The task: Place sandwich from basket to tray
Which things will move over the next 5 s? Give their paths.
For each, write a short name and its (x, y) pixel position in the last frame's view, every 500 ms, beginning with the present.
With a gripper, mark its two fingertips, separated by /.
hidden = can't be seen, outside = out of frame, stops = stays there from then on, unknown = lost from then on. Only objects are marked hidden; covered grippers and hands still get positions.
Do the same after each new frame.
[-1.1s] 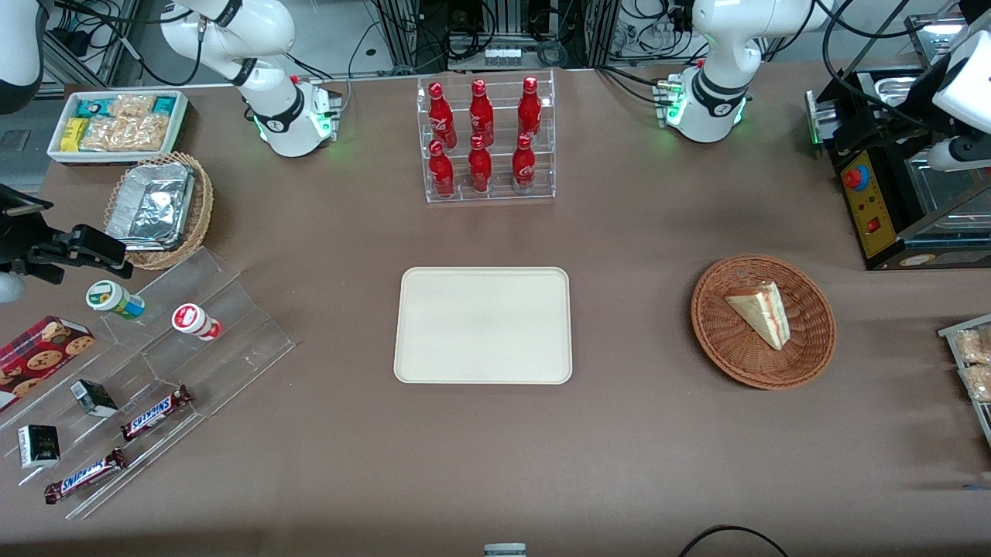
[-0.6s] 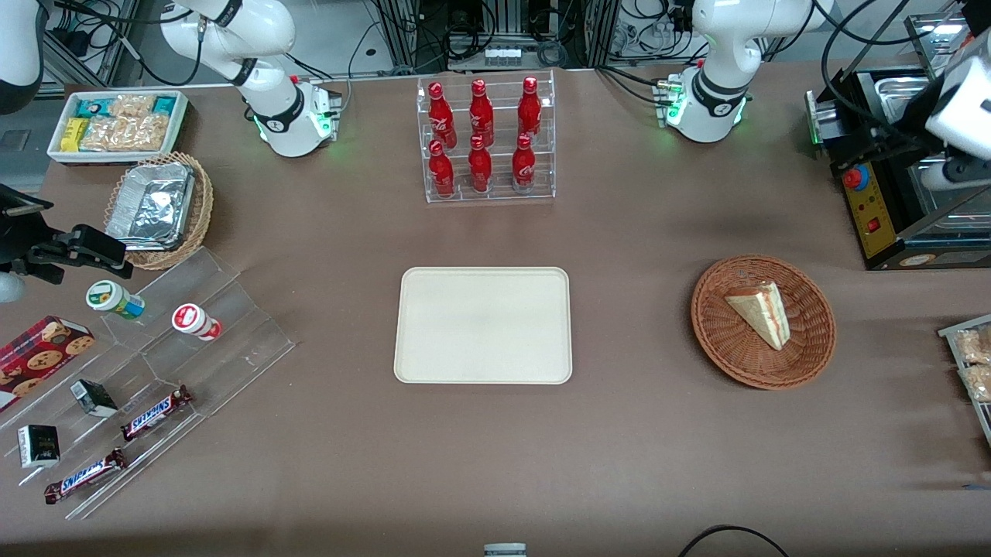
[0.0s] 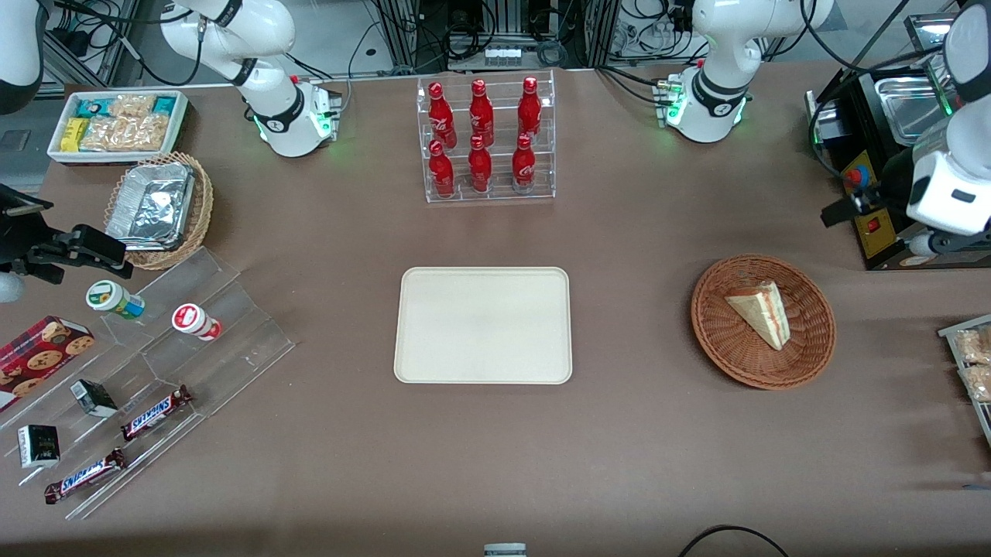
triangular sandwich: (762, 313) (762, 313) (762, 313) (762, 313) (762, 313) (762, 313) (762, 312) (764, 307) (765, 302) (708, 306) (633, 323)
gripper: (827, 220)/(881, 198) (806, 268)/(844, 238) (776, 289)/(809, 261) (774, 300)/(804, 271) (762, 307)/(790, 279) (754, 309)/(781, 282) (752, 307)/(767, 291) (760, 301)/(767, 294) (759, 284)/(768, 276) (706, 284)/(718, 277) (624, 299)/(636, 295)

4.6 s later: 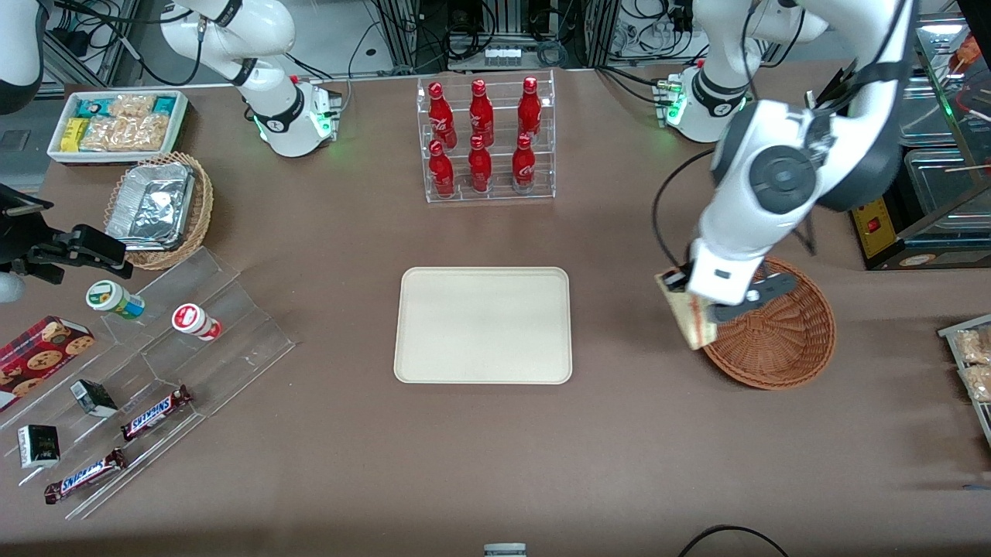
triangular sandwich: (689, 308) (610, 330) (553, 325) (520, 319) stops
gripper: (683, 287)/(695, 281) (602, 303)/(614, 299) (546, 301)/(559, 299) (516, 297)/(528, 296) (518, 301)/(531, 300) (504, 300)/(534, 297) (502, 298)/(545, 294) (537, 290)/(586, 278) (619, 267)/(672, 245) (718, 241)/(777, 218) (787, 231)/(847, 210)

